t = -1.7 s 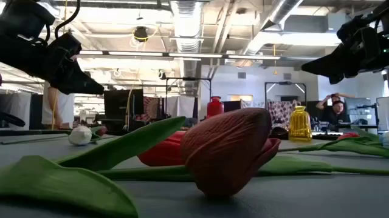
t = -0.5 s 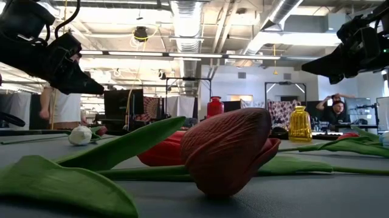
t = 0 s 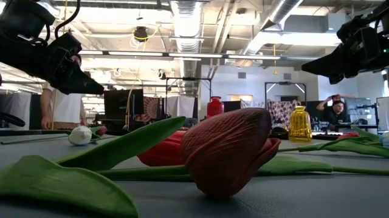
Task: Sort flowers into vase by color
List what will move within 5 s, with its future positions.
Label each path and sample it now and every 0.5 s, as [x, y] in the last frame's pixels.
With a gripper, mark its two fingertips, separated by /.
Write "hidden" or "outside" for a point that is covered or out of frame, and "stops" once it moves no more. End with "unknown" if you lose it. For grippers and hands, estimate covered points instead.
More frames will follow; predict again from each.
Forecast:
red tulip: [370, 136] [370, 136] [370, 136] [370, 136] [370, 136] [370, 136] [370, 136] [370, 136] [349, 130] [318, 95] [303, 67]
robot's left gripper: [102, 94]/[102, 92] [102, 94]/[102, 92] [105, 90]/[106, 84] [118, 59]/[118, 51] [135, 52]/[136, 47] [140, 39]/[140, 33] [140, 42]/[140, 37] [139, 44]/[140, 39] stops
robot's right gripper: [303, 70]/[303, 71] [303, 70]/[303, 71] [302, 66]/[302, 67] [300, 52]/[300, 53] [320, 68]/[321, 69] [354, 92]/[361, 94] outside outside [359, 145]/[359, 145] [296, 91]/[296, 91] [300, 32]/[301, 32]

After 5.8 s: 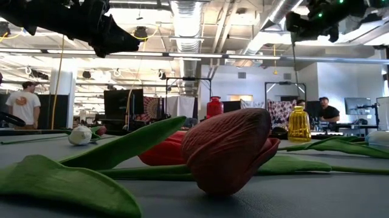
red tulip: [294, 50] [292, 54] [292, 64] [291, 75] [290, 85] stops
robot's right gripper: [292, 41]/[292, 41] [289, 47]/[290, 47] [290, 58]/[290, 58] [291, 70]/[294, 70] [304, 75]/[313, 75] [308, 63]/[318, 70] [293, 34]/[298, 48] [288, 42]/[278, 58] [321, 74]/[296, 95] [359, 137]/[320, 140] [355, 195]/[330, 185]

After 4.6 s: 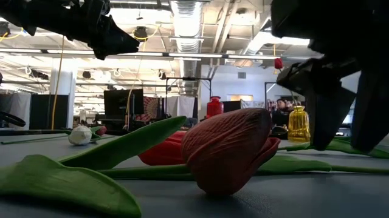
red tulip: [263, 160] [261, 162] [262, 89] [271, 35] [283, 35] [288, 47] [286, 55] [284, 64] [284, 66] [286, 67] [284, 77]
robot's right gripper: [349, 148]/[313, 147] [355, 195]/[338, 188] [279, 100]/[279, 100] [255, 18]/[255, 18] [286, 28]/[286, 28] [286, 45]/[286, 45] [283, 51]/[283, 51] [280, 59]/[281, 59] [279, 62]/[282, 62] [285, 62]/[288, 61] [290, 69]/[301, 67]

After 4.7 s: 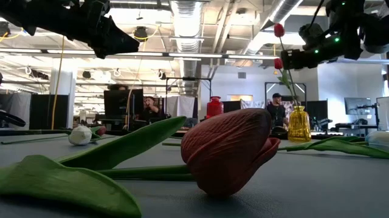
red tulip: [288, 68] [282, 83] stops
robot's left gripper: [137, 50]/[139, 46] [137, 50]/[139, 46] [137, 50]/[139, 46] [139, 46]/[140, 41] [147, 21]/[144, 10] [131, 37]/[130, 24] [126, 56]/[126, 45] [182, 86]/[184, 79] [247, 119]/[252, 118] [232, 149]/[236, 151] [229, 150]/[229, 150]
robot's right gripper: [287, 65]/[291, 64] [291, 68]/[303, 66] [273, 43]/[282, 48] [247, 26]/[251, 42] [264, 38]/[262, 59] [256, 26]/[248, 45] [251, 27]/[241, 41] [287, 38]/[272, 46] [312, 49]/[299, 55] [306, 54]/[295, 57] [310, 55]/[298, 59]

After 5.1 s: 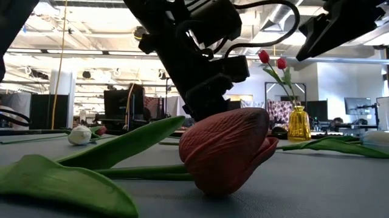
light blue tulip: [298, 145] [258, 85] [194, 18] [196, 12] [208, 10] [210, 13] [211, 15] [225, 16] [265, 25] [288, 35] [294, 48]
robot's left gripper: [229, 144]/[229, 144] [208, 80]/[208, 80] [202, 13]/[202, 13] outside outside outside outside outside [194, 48]/[197, 43] [193, 54]/[196, 49] [194, 53]/[196, 49]
robot's right gripper: [310, 55]/[299, 60] [322, 38]/[312, 44] [312, 5]/[303, 13] outside outside outside outside outside [268, 30]/[268, 30] [292, 49]/[292, 49] [296, 56]/[296, 56]

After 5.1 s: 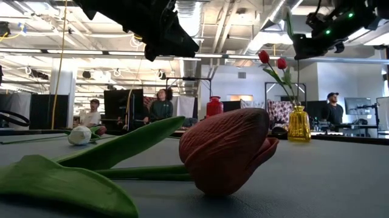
light blue tulip: [295, 51] [292, 64] [289, 74] [286, 83] [285, 87] stops
white tulip: [86, 135] [86, 135] [86, 135] [86, 135] [86, 135] [86, 135] [86, 135] [86, 135] [86, 135] [66, 134] [100, 131]
robot's left gripper: [194, 53]/[197, 48] [194, 53]/[197, 48] [194, 51]/[197, 47] [194, 52]/[197, 47] [192, 55]/[195, 50] [129, 112]/[133, 111] [96, 121]/[102, 121] [93, 130]/[100, 131] [89, 141]/[95, 141] [97, 141]/[97, 141] [137, 117]/[137, 117]
robot's right gripper: [296, 59]/[296, 59] [294, 67]/[294, 67] [293, 79]/[295, 79] [293, 86]/[303, 85] [299, 77]/[308, 79] [297, 45]/[300, 54] [287, 16]/[282, 30] [282, 22]/[276, 36] [279, 17]/[273, 31] stops

